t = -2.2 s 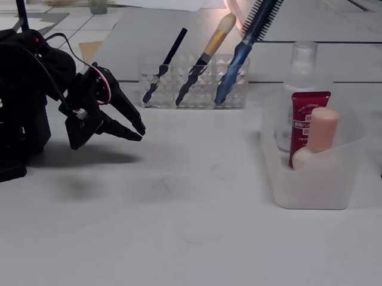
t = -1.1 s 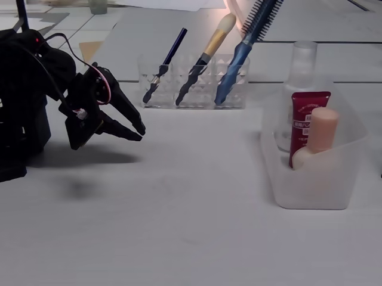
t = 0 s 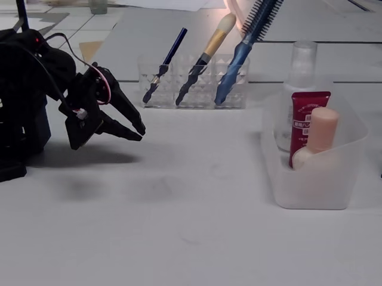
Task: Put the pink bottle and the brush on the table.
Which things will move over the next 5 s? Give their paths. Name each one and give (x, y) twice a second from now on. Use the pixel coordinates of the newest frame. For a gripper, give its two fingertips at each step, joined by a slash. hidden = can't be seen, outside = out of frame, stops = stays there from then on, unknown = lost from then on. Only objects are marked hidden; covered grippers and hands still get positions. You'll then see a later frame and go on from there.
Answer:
gripper: (142, 139)/(142, 139) (142, 139)/(142, 139) (142, 139)/(142, 139) (142, 139)/(142, 139) (138, 141)/(138, 141) (145, 120)/(145, 120) (147, 101)/(147, 101) (160, 98)/(160, 98) (186, 94)/(186, 94) (218, 96)/(218, 96) (250, 101)/(250, 101)

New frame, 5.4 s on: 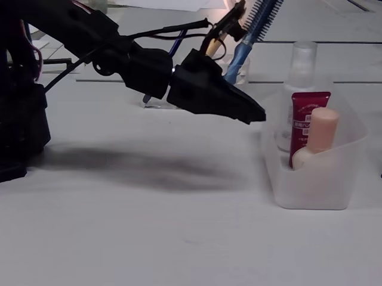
gripper: (266, 113)/(266, 113) (282, 117)/(282, 109) (308, 114)/(306, 102) (324, 123)/(319, 107) (333, 133)/(326, 113) (347, 135)/(340, 118) (352, 140)/(344, 125) (355, 135)/(350, 125) (353, 138)/(349, 129) (352, 137)/(349, 133) (350, 135)/(348, 128)

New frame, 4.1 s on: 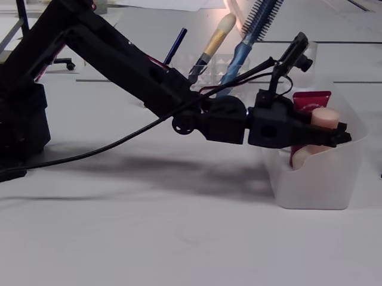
pink bottle: (316, 153) (315, 152) (313, 143) (305, 111) (266, 105) (227, 98) (181, 110) (131, 135) (69, 163) (21, 190) (28, 212)
gripper: (353, 138)/(349, 130) (352, 138)/(350, 133) (351, 125)/(349, 119) (348, 75)/(346, 70) (312, 64)/(311, 59) (257, 67)/(258, 63) (210, 83)/(214, 79) (151, 120)/(162, 116) (67, 158)/(86, 155) outside/(23, 168) outside/(21, 199)

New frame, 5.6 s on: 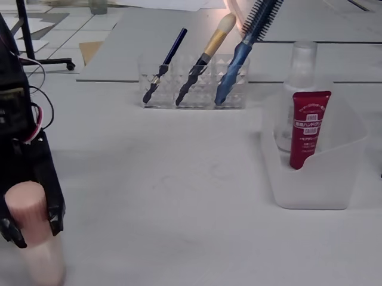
pink bottle: (36, 237) (35, 240) (36, 242) (39, 244) (36, 246) (34, 247) (35, 246) (35, 247) stops
gripper: (11, 243)/(33, 236) (11, 248)/(34, 241) (8, 244)/(33, 237) (17, 246)/(40, 239) (9, 256)/(43, 247) (9, 255)/(87, 233) (8, 246)/(114, 221) (10, 229)/(126, 207) (5, 211)/(127, 196) outside/(117, 157) (52, 123)/(142, 117)

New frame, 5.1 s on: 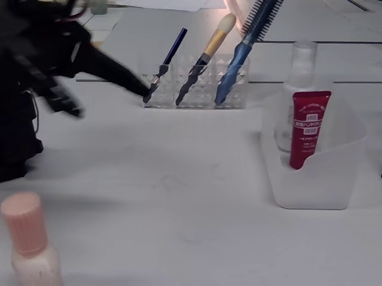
gripper: (79, 111)/(156, 106) (175, 80)/(196, 74) (209, 58)/(200, 54) (223, 46)/(203, 42) (227, 49)/(209, 42) (232, 46)/(214, 40) (233, 56)/(220, 51) (236, 49)/(226, 45) (236, 49)/(230, 47) (232, 52)/(228, 51) (231, 43)/(229, 42)

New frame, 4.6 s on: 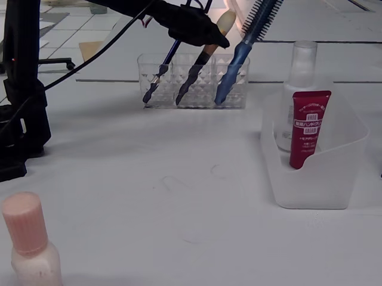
black and gold makeup brush: (207, 54) (207, 50) (200, 33) (194, 15) (183, 13) (164, 35) (145, 57) (123, 114) (100, 171) (86, 197) (74, 215)
gripper: (232, 52)/(228, 51) (230, 41)/(228, 40) (231, 9)/(229, 8) outside outside outside (180, 59)/(181, 58) (127, 132)/(129, 131) (125, 192)/(127, 190) (105, 221)/(108, 219) (109, 236)/(111, 233)

